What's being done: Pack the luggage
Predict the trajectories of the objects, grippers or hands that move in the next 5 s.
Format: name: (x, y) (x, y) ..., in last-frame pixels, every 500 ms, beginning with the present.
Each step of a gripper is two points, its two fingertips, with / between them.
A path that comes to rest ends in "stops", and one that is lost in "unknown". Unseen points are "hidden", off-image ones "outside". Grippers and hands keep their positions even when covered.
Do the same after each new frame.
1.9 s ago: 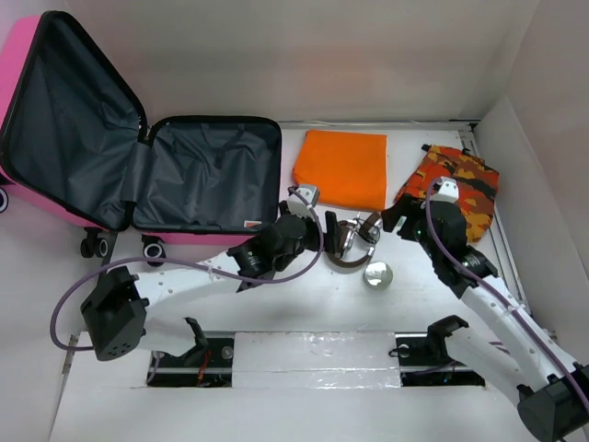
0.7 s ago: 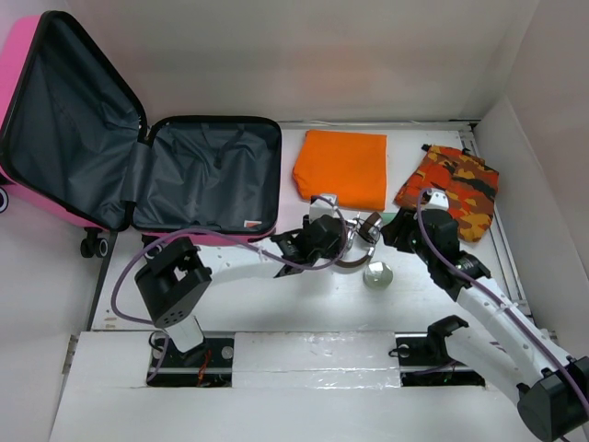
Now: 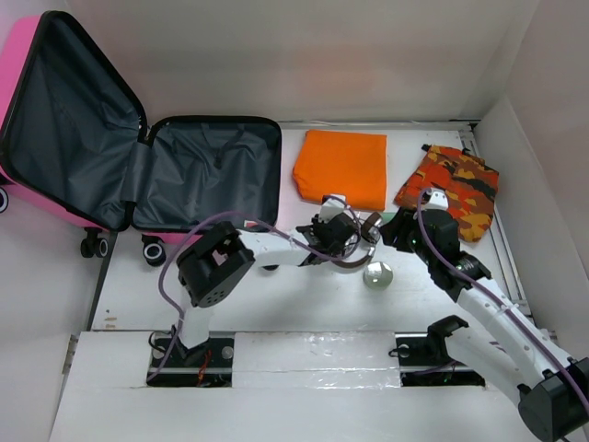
brown and silver headphones: (355, 240) (357, 220) (232, 156) (222, 178) stops
round jar with silver lid: (377, 275) (377, 275) (377, 275) (377, 275) (375, 274) (362, 266) (251, 234) (164, 212) (169, 216) stops
small green bottle with white cap: (397, 220) (397, 220) (397, 220) (397, 221) (399, 226) (399, 232) (398, 233) (398, 233) hidden hidden hidden
robot's left gripper: (323, 240)/(331, 241) (324, 218)/(327, 218) (207, 183)/(219, 172) (229, 190)/(257, 172) (259, 204)/(293, 199) (241, 205)/(274, 198) (212, 212)/(239, 197) (254, 207)/(287, 204) (372, 212)/(400, 233) (399, 206)/(416, 231) (393, 227)/(398, 234)
robot's right gripper: (381, 227)/(395, 230) (383, 223)/(396, 226) (366, 234)/(386, 236) (363, 260)/(390, 270) (364, 265)/(392, 278) (350, 260)/(375, 268) (227, 174)/(256, 173) (322, 181)/(333, 182) (416, 172)/(433, 180) (414, 183)/(432, 190) (411, 185)/(429, 192)

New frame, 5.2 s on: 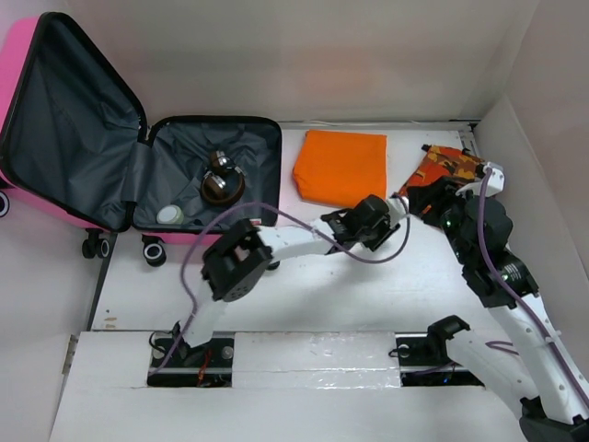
small green bottle with white cap: hidden hidden (240, 172) (266, 178) (266, 178) (263, 178) (257, 185) (256, 197) (253, 207) stops
folded orange cloth: (341, 170) (341, 170) (341, 170) (343, 169) (344, 171) (338, 181) (334, 187) (338, 182) (341, 181) (341, 191) (342, 193)
robot's left gripper: (378, 230)/(384, 237) (231, 165)/(239, 160) (267, 179)/(293, 170) (323, 197)/(345, 184) (340, 198)/(342, 197) (308, 218)/(312, 217) (305, 228)/(327, 216) (317, 209)/(327, 201) (320, 204)/(322, 203) (312, 222)/(318, 220) (313, 219)/(323, 216)
robot's right gripper: (412, 185)/(429, 191) (381, 210)/(397, 214) (375, 214)/(391, 217) (382, 214)/(398, 217) (380, 218)/(396, 221) (375, 222)/(391, 225) (369, 222)/(384, 224) stops

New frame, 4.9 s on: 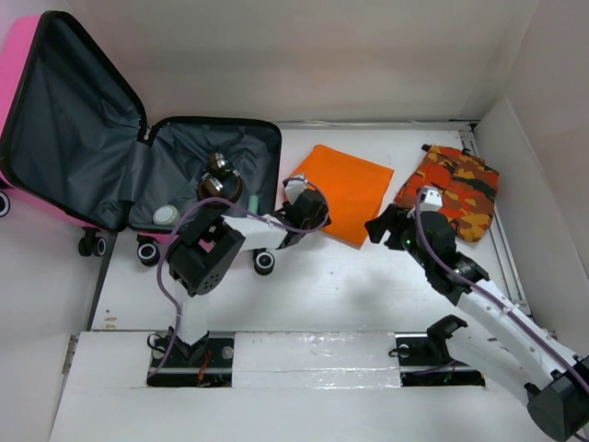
folded orange cloth: (341, 194) (346, 187) (325, 177) (264, 164) (224, 165) (219, 171) stops
folded orange camouflage pants: (451, 192) (451, 192) (451, 192) (451, 192) (451, 192) (451, 192) (451, 192) (451, 192) (437, 194) (387, 195) (351, 187)
robot's left gripper: (309, 222)/(326, 216) (319, 213)/(321, 213) (306, 168)/(309, 168) (219, 147)/(222, 146) (159, 170)/(178, 160) (277, 130)/(309, 125) (374, 197)/(400, 199) (391, 196)/(409, 196) (391, 206)/(393, 206) (314, 156)/(321, 154) (296, 195)/(319, 188)
robot's right gripper: (367, 222)/(388, 226) (367, 220)/(387, 223) (368, 219)/(388, 221) (368, 219)/(388, 219) (368, 220)/(388, 220) (390, 199)/(398, 199) (426, 173)/(435, 177) (415, 182)/(425, 185) (401, 190)/(411, 193) (389, 201)/(410, 208) (377, 205)/(398, 213)

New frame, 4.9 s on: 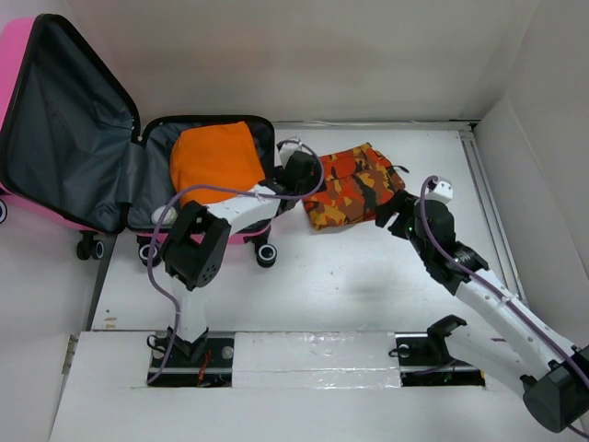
pink suitcase: (126, 153) (126, 153) (126, 153) (126, 153) (125, 153) (125, 153) (125, 153) (125, 153) (134, 153) (159, 154) (195, 168)
folded orange camouflage pants: (351, 187) (353, 187) (366, 181) (263, 159) (238, 160) (211, 164) (210, 166) (210, 166) (210, 166) (210, 166) hidden
robot's left gripper: (297, 188)/(320, 182) (306, 202)/(324, 195) (323, 186)/(325, 185) (255, 132)/(258, 131) (191, 161)/(193, 159) (151, 159)/(158, 153) (123, 150)/(143, 130) (54, 210)/(69, 182) (36, 210)/(44, 193) (148, 183)/(151, 181) (257, 207)/(287, 210)
robot's right gripper: (377, 206)/(399, 214) (378, 203)/(398, 210) (381, 202)/(400, 208) (378, 201)/(397, 205) (377, 203)/(395, 206) (372, 207)/(391, 209) (366, 216)/(366, 216) (352, 228)/(358, 226) (346, 232)/(353, 229) (340, 236)/(348, 233) (343, 230)/(353, 228)

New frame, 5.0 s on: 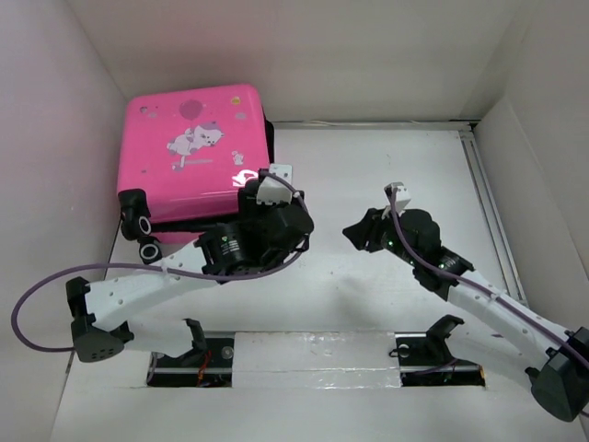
pink suitcase: (196, 168) (196, 168) (196, 168) (206, 170) (241, 176) (276, 183) (291, 181) (292, 186) (295, 196) stops
robot's left gripper: (256, 204)/(287, 206) (141, 124)/(158, 106) (97, 140)/(110, 123) (126, 144)/(136, 129) (202, 151)/(214, 140) (194, 184)/(203, 172) (207, 205)/(212, 198) (244, 241)/(251, 235) (247, 257)/(258, 251) (236, 156)/(248, 147) (194, 140)/(203, 129)
robot's right gripper: (343, 229)/(352, 228) (328, 210)/(328, 210) (291, 182)/(297, 182) (301, 188)/(307, 188) (363, 171)/(371, 174) (376, 178)/(383, 181) (356, 163)/(359, 164) (338, 132)/(344, 133) (335, 102)/(351, 106) (377, 172)/(377, 172) (376, 214)/(376, 214)

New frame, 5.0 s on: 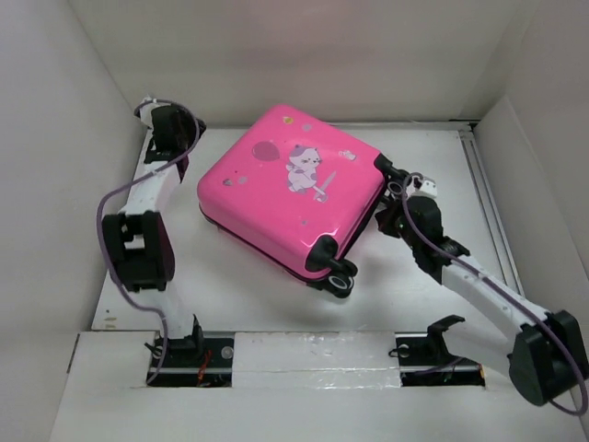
pink suitcase: (295, 196) (292, 185) (288, 178) (291, 177) stops
robot's left gripper: (193, 134)/(202, 123) (212, 192)/(220, 182) (240, 258)/(251, 250) (223, 234)/(236, 223) (184, 127)/(196, 107) (206, 140)/(220, 127) (212, 177)/(221, 163) (202, 166)/(213, 148) (278, 196)/(281, 195) (280, 267)/(285, 267) (290, 248)/(295, 247)
robot's right gripper: (378, 213)/(378, 213) (366, 186)/(366, 186) (339, 118)/(348, 120) (365, 138)/(365, 138) (360, 217)/(360, 217) (355, 221)/(355, 221) (362, 205)/(362, 205) (370, 190)/(373, 192) (370, 217)/(370, 217) (357, 241)/(362, 241) (348, 241)/(356, 240)

